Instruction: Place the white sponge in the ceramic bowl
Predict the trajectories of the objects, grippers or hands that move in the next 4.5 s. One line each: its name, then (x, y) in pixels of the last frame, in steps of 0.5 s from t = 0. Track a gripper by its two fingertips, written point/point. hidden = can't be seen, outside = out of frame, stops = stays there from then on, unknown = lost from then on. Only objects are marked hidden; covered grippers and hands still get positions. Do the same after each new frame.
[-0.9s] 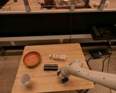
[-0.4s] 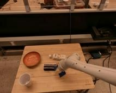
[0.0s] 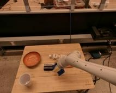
white and blue sponge: (59, 69) (55, 67) (51, 63) (46, 60) (42, 57) (39, 56) (38, 55) (35, 54) stops
robot's right gripper: (54, 65)/(54, 64) (51, 63)/(51, 62) (46, 58)/(46, 58) (42, 56)/(42, 55) (38, 54)/(38, 53) (35, 52)/(35, 52) (34, 51)/(34, 51) (31, 51)/(31, 51) (31, 52)/(31, 51) (30, 54)/(31, 49)

